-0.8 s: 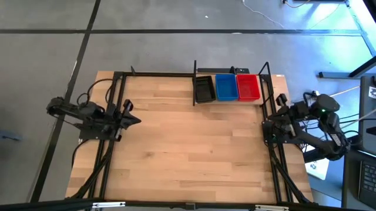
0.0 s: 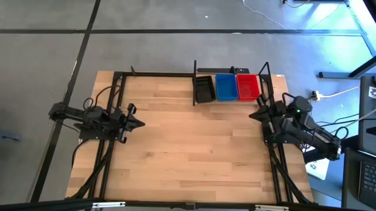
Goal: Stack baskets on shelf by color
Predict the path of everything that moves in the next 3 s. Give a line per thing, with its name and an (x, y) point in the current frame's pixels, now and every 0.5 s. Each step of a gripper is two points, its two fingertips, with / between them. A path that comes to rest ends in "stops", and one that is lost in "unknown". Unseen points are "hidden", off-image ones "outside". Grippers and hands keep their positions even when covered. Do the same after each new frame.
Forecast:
robot's right gripper: (249, 116)/(249, 116) (240, 118)/(240, 118) (237, 112)/(237, 112) stops

